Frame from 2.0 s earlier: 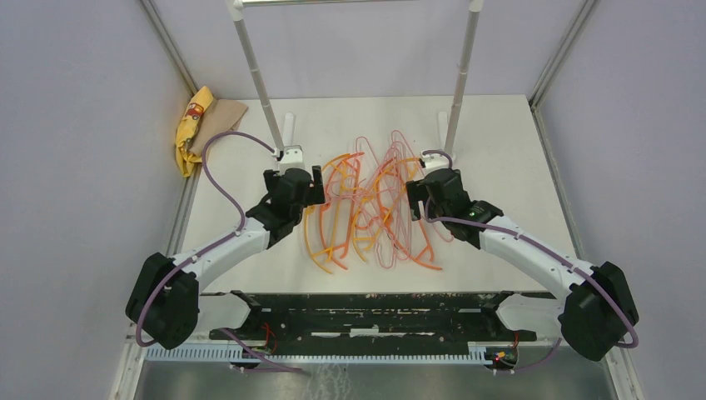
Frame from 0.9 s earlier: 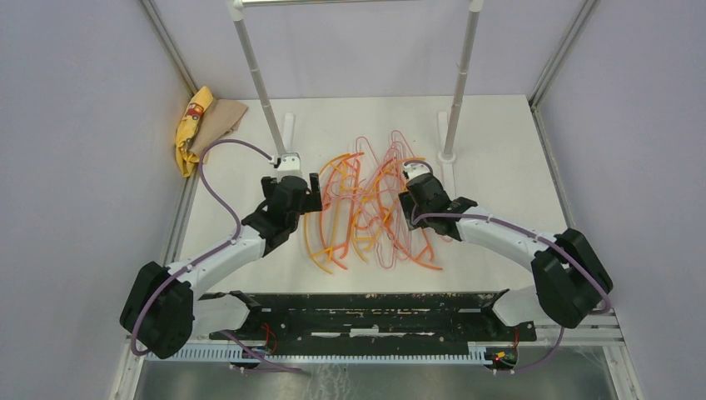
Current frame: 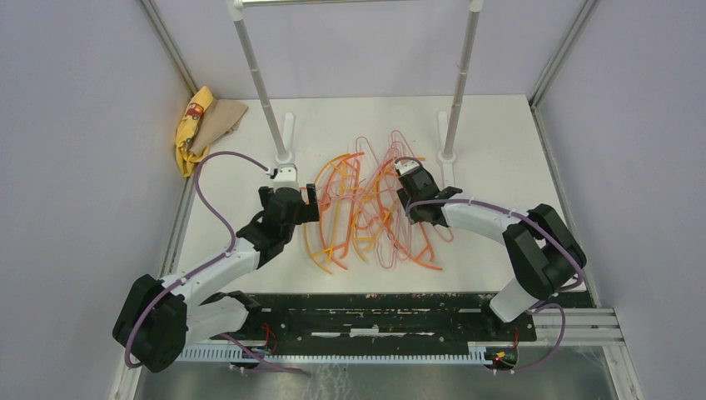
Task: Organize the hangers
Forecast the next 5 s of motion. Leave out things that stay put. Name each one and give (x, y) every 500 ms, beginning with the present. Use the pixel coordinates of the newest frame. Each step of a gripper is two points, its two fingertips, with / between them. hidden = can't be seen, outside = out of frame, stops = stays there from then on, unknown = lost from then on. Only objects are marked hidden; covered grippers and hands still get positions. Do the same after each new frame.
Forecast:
pink wire hanger: (410, 190) (420, 191) (413, 189) (391, 181) (382, 189) (382, 192) (380, 192) (384, 174) (384, 175) (382, 194) (385, 193)
pink wire hanger: (388, 197) (390, 197) (389, 196) (380, 193) (375, 193) (375, 194) (373, 192) (369, 169) (367, 169) (373, 193) (373, 193)
pink wire hanger: (377, 207) (378, 207) (376, 206) (373, 202) (370, 202) (369, 202) (367, 203) stops
robot's right gripper: (415, 214)/(429, 207) (417, 211)/(417, 211) (413, 202)/(413, 202) (395, 169)/(395, 169) (392, 172)/(392, 172) (382, 220)/(396, 213) (380, 223)/(383, 222) (389, 206)/(389, 206) (385, 205)/(385, 205) (380, 221)/(386, 217) (375, 212)/(386, 207)

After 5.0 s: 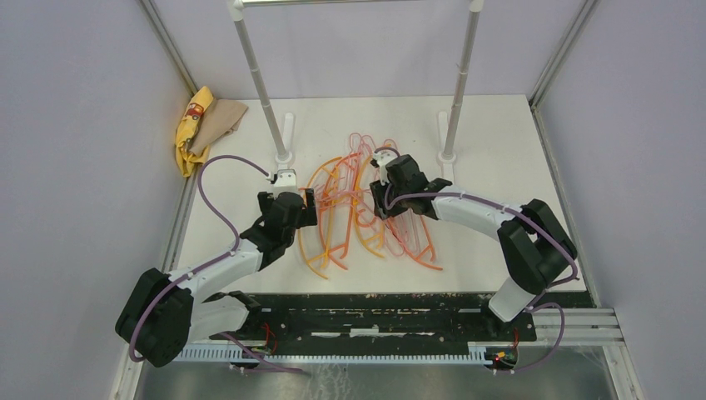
pink wire hanger: (385, 193) (386, 192) (386, 189) (380, 138) (372, 78) (390, 57) (423, 55) (442, 55) (438, 59) (447, 60) (444, 65)
robot's right gripper: (375, 213)/(386, 207) (371, 205)/(379, 201) (378, 198)/(378, 198) (380, 139)/(380, 139) (359, 77)/(359, 77) (376, 55)/(376, 55) (415, 50)/(415, 50) (436, 56)/(440, 63) (457, 77)/(477, 82) (370, 157)/(389, 146) (363, 210)/(375, 200)

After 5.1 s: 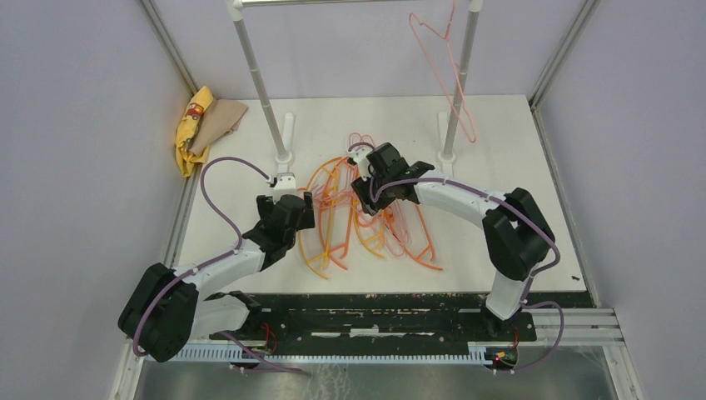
pink wire hanger: (443, 66) (430, 63) (441, 63) (436, 63) (443, 59) (443, 57) (446, 54) (437, 59) (431, 57) (434, 57) (439, 63)
pink wire hanger: (373, 193) (373, 193) (371, 189) (360, 164) (357, 97) (376, 68) (406, 52) (427, 57) (426, 57) (431, 57) (429, 63)
robot's right gripper: (365, 210)/(376, 200) (369, 207)/(376, 201) (372, 207)/(372, 207) (372, 187)/(372, 187) (351, 105)/(351, 105) (356, 74)/(356, 74) (395, 78)/(395, 78) (409, 77)/(414, 82) (423, 93)/(436, 98) (338, 165)/(353, 153) (350, 221)/(360, 212)

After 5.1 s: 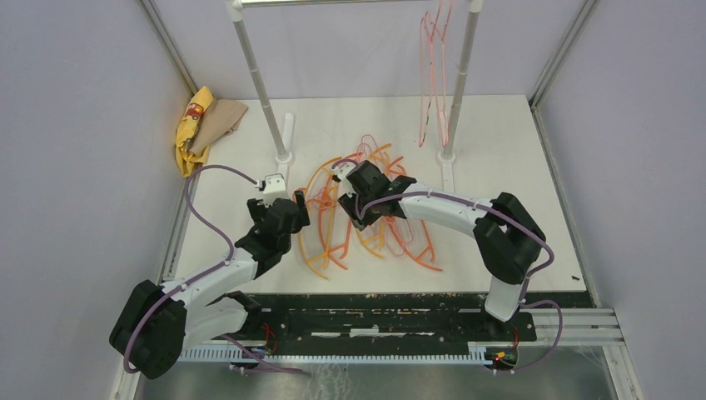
pink wire hanger: (378, 192) (378, 192) (379, 190) (383, 188) (386, 187) (389, 186) (390, 185) (390, 185) (389, 184) (381, 181) (374, 177)
robot's right gripper: (355, 223)/(365, 215) (363, 220)/(371, 214) (370, 222)/(370, 222) (369, 214)/(369, 214) (362, 221)/(373, 214) (370, 210)/(380, 202) (374, 205)/(384, 198) (375, 196)/(385, 189) (384, 199)/(392, 193) (384, 199)/(384, 198) (377, 192)/(377, 192)

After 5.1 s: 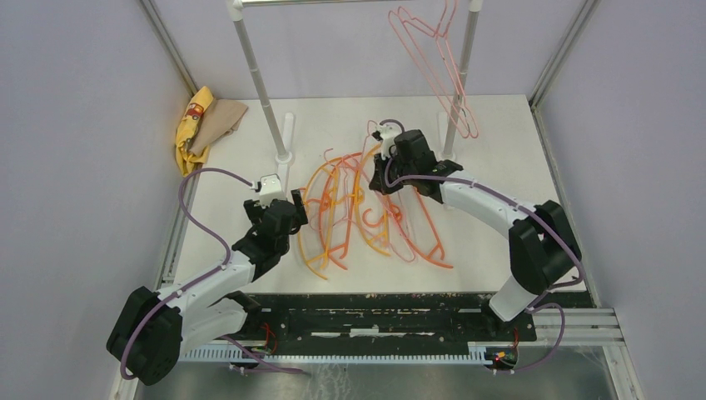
pink wire hanger: (373, 177) (350, 135) (330, 90) (327, 58) (359, 54) (389, 55) (390, 61) (383, 66) stops
robot's right gripper: (371, 186)/(371, 186) (333, 126)/(333, 126) (317, 89)/(317, 89) (316, 67)/(316, 67) (349, 61)/(349, 61) (378, 60)/(378, 60) (379, 63)/(389, 69) (325, 115)/(340, 107) (323, 212)/(334, 202) (365, 232)/(375, 223) (368, 231)/(373, 227)

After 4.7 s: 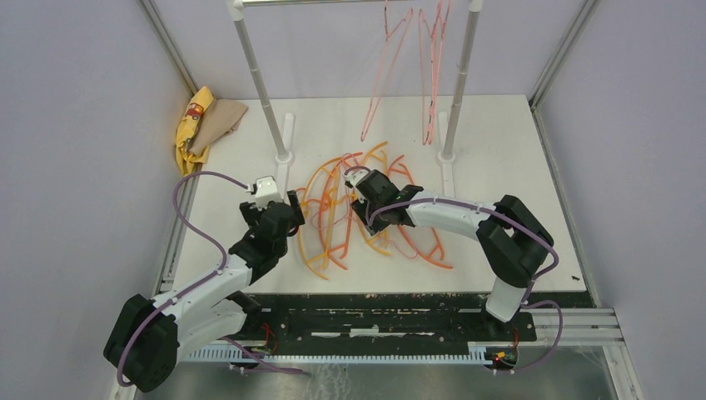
pink wire hanger: (387, 64) (385, 66) (384, 64) (381, 68) (385, 62) (384, 66) (386, 65) (384, 66) (386, 64) (394, 62) (408, 58)
pink wire hanger: (367, 214) (367, 214) (369, 208) (332, 174) (310, 194) (295, 172) (290, 102) (297, 68) (329, 51) (367, 55) (400, 55)
robot's right gripper: (367, 228)/(377, 221) (369, 232)/(374, 229) (370, 230)/(370, 230) (340, 194)/(340, 194) (302, 219)/(302, 219) (297, 219)/(297, 219) (268, 160)/(268, 160) (285, 92)/(285, 92) (305, 67)/(305, 67) (336, 73)/(336, 73) (380, 68)/(380, 68)

